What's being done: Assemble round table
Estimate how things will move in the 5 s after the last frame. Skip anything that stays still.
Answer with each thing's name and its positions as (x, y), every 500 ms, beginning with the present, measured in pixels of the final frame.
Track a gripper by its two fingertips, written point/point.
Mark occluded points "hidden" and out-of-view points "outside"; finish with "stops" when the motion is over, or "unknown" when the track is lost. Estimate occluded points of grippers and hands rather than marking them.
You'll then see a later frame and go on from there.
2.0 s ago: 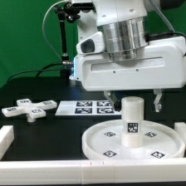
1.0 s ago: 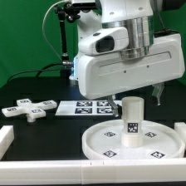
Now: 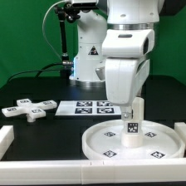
gripper: (129, 118)/(135, 106) (130, 116)/(133, 108) (128, 115)/(134, 108) (125, 115)/(138, 109) (123, 113)/(143, 110) (123, 112)/(145, 112) (125, 111)/(145, 113) (128, 110)/(143, 114) (133, 109)/(140, 115) (130, 107)/(147, 115) (130, 102)/(153, 109)

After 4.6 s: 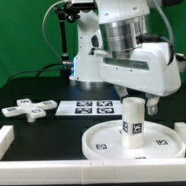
gripper: (129, 105)/(149, 113) (130, 102)/(153, 109) (121, 96)/(148, 98) (105, 96)/(131, 96) (83, 93)/(113, 92) (81, 93)/(110, 93) (47, 92)/(75, 91) (43, 93)/(71, 92) (24, 94)/(50, 94) (17, 95)/(43, 94) (9, 98)/(35, 97)

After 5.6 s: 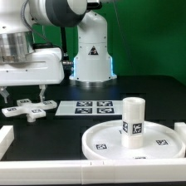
white cross-shaped table base: (30, 109) (30, 109) (30, 109) (30, 109) (30, 109) (31, 109) (31, 108) (26, 108) stops
gripper: (11, 103)/(37, 102) (14, 105)/(39, 104) (14, 106)/(40, 105) (15, 107)/(40, 105) (16, 106)/(41, 106) (16, 106)/(41, 106) (17, 107)/(42, 106) (16, 108)/(41, 108) (14, 109)/(38, 108) (12, 108)/(37, 107) (15, 101)/(39, 96)

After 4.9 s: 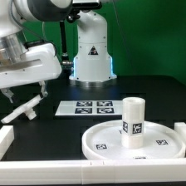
white cross-shaped table base: (26, 108) (26, 108) (26, 108) (26, 108) (26, 108) (26, 108) (26, 108) (25, 108) (25, 108) (29, 107) (43, 105)
gripper: (17, 102)/(40, 98) (14, 100)/(37, 95) (12, 101)/(36, 93) (11, 105)/(35, 98) (11, 108)/(34, 102) (11, 109)/(36, 102) (9, 111)/(34, 102) (4, 109)/(29, 98) (3, 109)/(29, 99) (10, 111)/(35, 101) (15, 110)/(39, 101)

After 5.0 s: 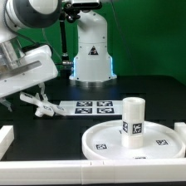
gripper: (15, 110)/(39, 101) (14, 104)/(38, 96) (9, 95)/(34, 86) (11, 91)/(38, 87) (15, 91)/(42, 88) (25, 92)/(50, 94) (33, 93)/(56, 96) (37, 94)/(60, 97) (34, 94)/(57, 97) (34, 94)/(57, 97) (33, 99)/(56, 102)

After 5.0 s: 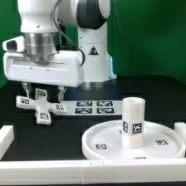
white cross-shaped table base: (42, 106) (42, 107) (41, 107) (41, 107) (43, 106) (43, 106) (44, 106) (51, 95) (58, 90) (76, 85) (90, 82)
gripper: (33, 99)/(56, 102) (32, 101)/(55, 104) (32, 102)/(55, 105) (33, 103)/(56, 107) (31, 106)/(54, 110) (33, 108)/(52, 111) (36, 108)/(51, 111) (44, 97)/(59, 98) (47, 96)/(62, 96) (65, 92)/(80, 90) (77, 91)/(93, 88)

